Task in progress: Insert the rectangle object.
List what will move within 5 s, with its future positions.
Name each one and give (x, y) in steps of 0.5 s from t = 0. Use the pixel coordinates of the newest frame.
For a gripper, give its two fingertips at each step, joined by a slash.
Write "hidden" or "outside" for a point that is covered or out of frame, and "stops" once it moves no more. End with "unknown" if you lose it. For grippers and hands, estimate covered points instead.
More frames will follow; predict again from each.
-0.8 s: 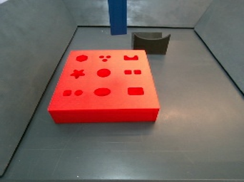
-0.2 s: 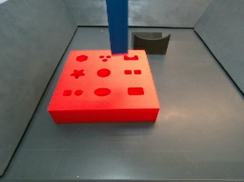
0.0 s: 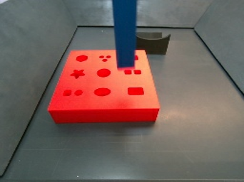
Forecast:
blue rectangular peg: (125, 26) (150, 41) (165, 36) (160, 41) (156, 48) (154, 51) (147, 54) (142, 57) (139, 59) (143, 80) (144, 81)
gripper: outside (164, 22)/(138, 24) (179, 17)/(155, 19) (175, 22)/(152, 24) (169, 31)/(147, 32) (167, 35)/(144, 37) (158, 37)/(137, 39) (157, 44)/(136, 45) (150, 45)/(128, 46) (154, 68)/(135, 67) (155, 69)/(136, 69)

